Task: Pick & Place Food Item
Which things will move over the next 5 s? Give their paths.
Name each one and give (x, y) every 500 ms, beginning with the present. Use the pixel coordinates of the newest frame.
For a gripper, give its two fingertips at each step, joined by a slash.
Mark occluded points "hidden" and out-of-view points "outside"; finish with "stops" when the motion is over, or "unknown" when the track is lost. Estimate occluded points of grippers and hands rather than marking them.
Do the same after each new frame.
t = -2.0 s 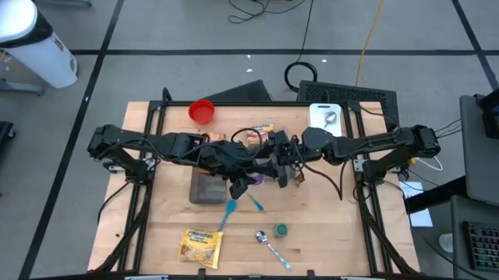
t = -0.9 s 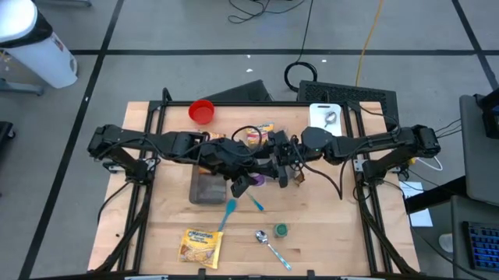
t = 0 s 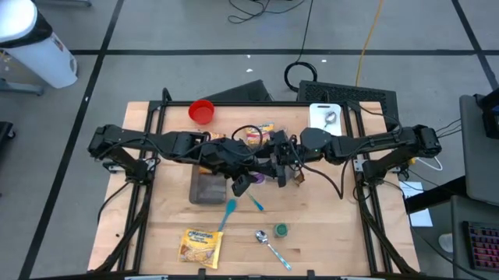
purple bottle with black cap: (257, 172) (257, 172) (257, 173) (257, 173) (258, 173) (260, 165) (263, 157) (266, 148) (266, 139) (265, 131) (267, 127)
robot's left gripper: (254, 169)/(258, 177) (254, 170)/(258, 177) (254, 170)/(257, 178) (252, 170)/(257, 179) (252, 167)/(257, 178) (253, 166)/(258, 178) (251, 164)/(256, 176) (258, 149)/(264, 162) (262, 136)/(269, 150) (264, 131)/(272, 144) (265, 126)/(273, 138)
robot's right gripper: (249, 171)/(248, 161) (249, 172)/(249, 163) (249, 172)/(249, 163) (249, 171)/(249, 162) (249, 170)/(249, 161) (248, 162)/(248, 154) (257, 154)/(257, 145) (262, 142)/(262, 133) (264, 133)/(263, 124) (267, 125)/(266, 115) (269, 121)/(268, 112)

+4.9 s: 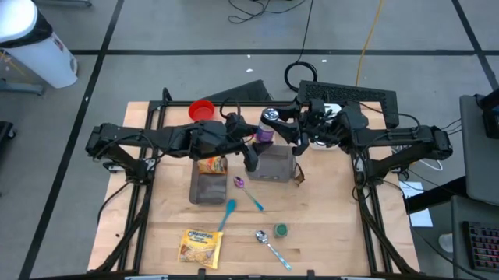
purple bottle with black cap: (267, 127) (266, 126) (266, 126) (266, 127) (263, 126) (259, 128) (257, 129) (254, 131) stops
robot's left gripper: (265, 126)/(273, 138) (264, 126)/(273, 139) (265, 128)/(271, 138) (265, 129)/(271, 139) (263, 128)/(269, 138) (257, 132)/(262, 142) (256, 135)/(260, 144) (253, 136)/(258, 146) stops
robot's right gripper: (269, 122)/(268, 112) (270, 120)/(269, 111) (270, 121)/(269, 111) (269, 122)/(267, 110) (272, 118)/(267, 108) (281, 110)/(279, 98) (271, 120)/(270, 107) (266, 129)/(264, 116) (260, 130)/(257, 118) (257, 133)/(253, 122) (257, 133)/(254, 124)

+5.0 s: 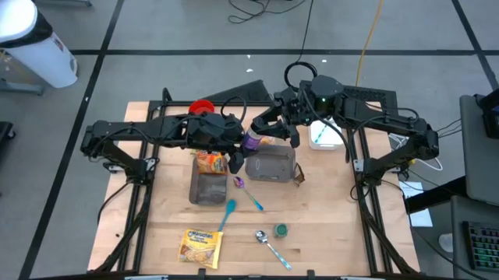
purple bottle with black cap: (254, 135) (254, 135) (255, 135) (254, 137) (254, 138) (258, 136) (260, 148) (259, 156) stops
robot's left gripper: (253, 140)/(257, 149) (254, 141)/(258, 152) (254, 138)/(258, 150) (258, 135)/(260, 146) (256, 139)/(257, 151) (218, 131)/(221, 144) (193, 128)/(194, 141) (216, 143)/(215, 152) (215, 131)/(217, 140) (214, 126)/(216, 135) (214, 127)/(217, 135)
robot's right gripper: (257, 133)/(254, 124) (257, 134)/(254, 125) (259, 132)/(255, 123) (258, 132)/(255, 124) (258, 132)/(256, 124) (259, 130)/(260, 122) (257, 145)/(261, 137) (255, 153)/(259, 146) (254, 149)/(258, 140) stops

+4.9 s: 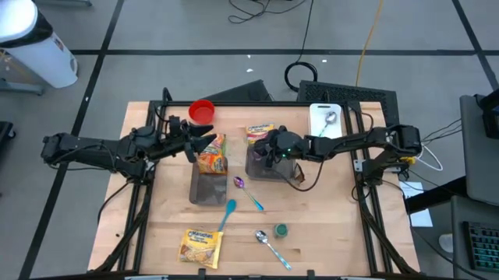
robot's right gripper: (254, 149)/(258, 142) (247, 152)/(252, 145) (248, 154)/(252, 146) (247, 154)/(252, 146) (248, 151)/(252, 144) (247, 152)/(253, 143) (247, 152)/(252, 143) (246, 153)/(252, 142) (246, 153)/(252, 142) (247, 146)/(252, 135) (239, 137)/(242, 127)

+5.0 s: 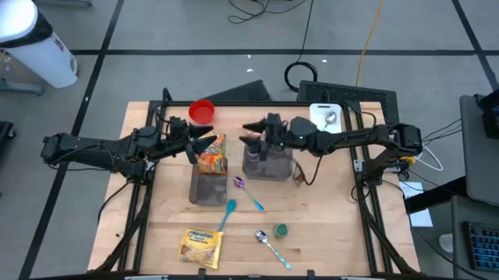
robot's left gripper: (214, 127)/(217, 136) (213, 128)/(215, 138) (215, 134)/(215, 144) (214, 132)/(215, 142) (214, 129)/(215, 139) (214, 132)/(216, 141) (214, 131)/(216, 141) (214, 131)/(216, 140) (214, 131)/(216, 141) (215, 137)/(217, 147) (208, 129)/(210, 141)
robot's right gripper: (239, 137)/(242, 127) (241, 129)/(242, 122) (241, 128)/(242, 123) (241, 128)/(242, 123) (241, 128)/(242, 123) (241, 128)/(242, 123) (241, 128)/(242, 123) (241, 129)/(242, 123) (241, 128)/(242, 122) (254, 118)/(248, 113) (252, 133)/(248, 124)

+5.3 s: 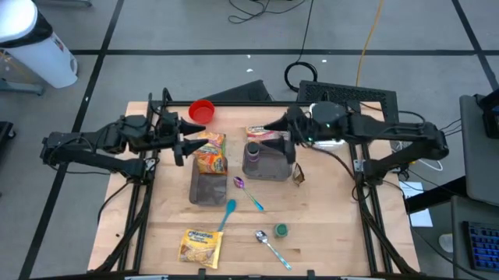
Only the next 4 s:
robot's left gripper: (207, 128)/(209, 140) (206, 126)/(209, 138) (206, 127)/(209, 139) (206, 128)/(209, 141) (206, 129)/(209, 141) (206, 129)/(209, 141) (208, 130)/(212, 142) (219, 135)/(222, 147) (224, 138)/(226, 152)
robot's right gripper: (262, 143)/(264, 130) (260, 160)/(265, 144) (257, 163)/(264, 150) (286, 164)/(297, 155) (295, 175)/(307, 168) (299, 182)/(310, 175) (301, 180)/(308, 177) (304, 178)/(305, 178) (316, 175)/(316, 175)

